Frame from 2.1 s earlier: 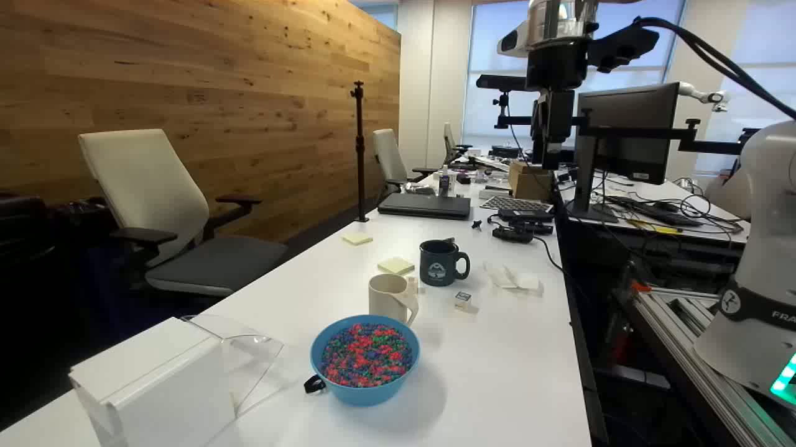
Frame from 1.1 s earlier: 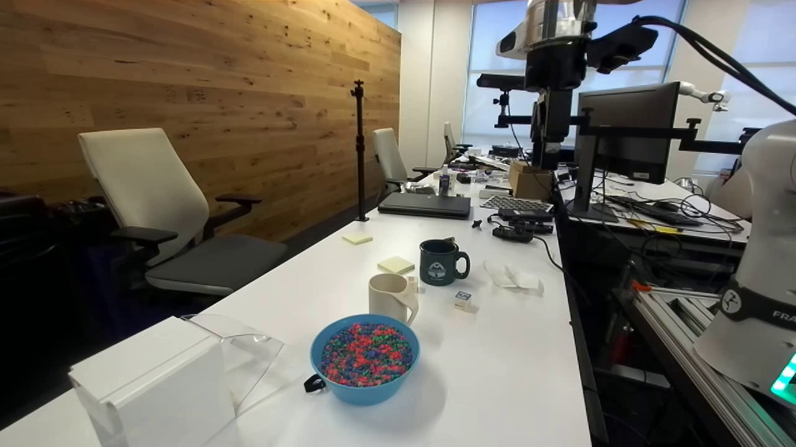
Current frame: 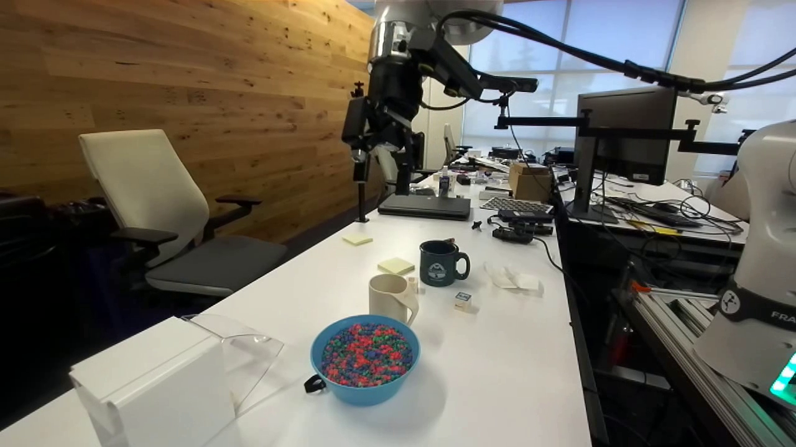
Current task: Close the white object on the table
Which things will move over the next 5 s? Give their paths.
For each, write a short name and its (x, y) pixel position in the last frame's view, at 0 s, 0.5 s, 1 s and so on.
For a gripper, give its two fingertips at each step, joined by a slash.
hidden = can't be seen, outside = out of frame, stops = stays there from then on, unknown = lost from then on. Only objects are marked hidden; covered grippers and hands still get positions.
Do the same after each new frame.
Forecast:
gripper: (402, 195)/(364, 184) (400, 215)/(371, 216) (371, 237)/(346, 243) (348, 249)/(325, 255) (339, 255)/(315, 262) (339, 270)/(316, 278) (311, 307)/(288, 318) (287, 309)/(262, 318) (282, 325)/(255, 331) (269, 333)/(240, 336) (268, 339)/(239, 341)

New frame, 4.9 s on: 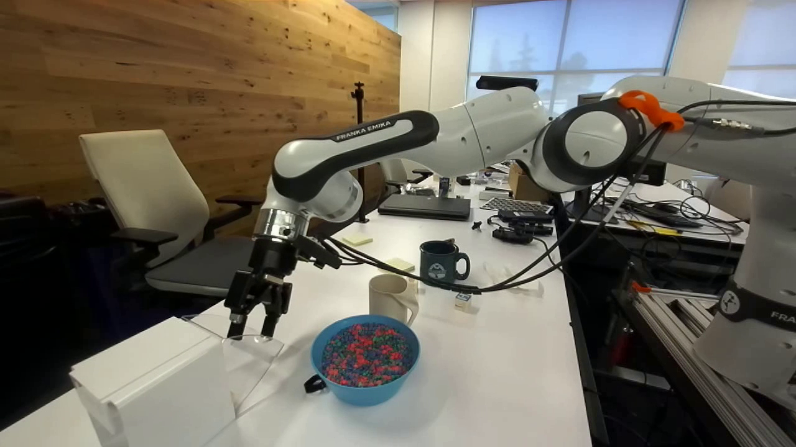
white box with clear lid: (172, 381) (172, 381) (171, 381) (170, 381) (168, 381) (159, 384) stops
gripper: (268, 338)/(239, 340) (264, 341)/(239, 343) (264, 341)/(237, 342) (258, 340)/(231, 339) (253, 336)/(226, 334) (250, 334)/(223, 330) (255, 324)/(225, 318) (263, 283)/(236, 279) (278, 250)/(255, 251) (305, 238)/(286, 235) (303, 219)/(281, 217)

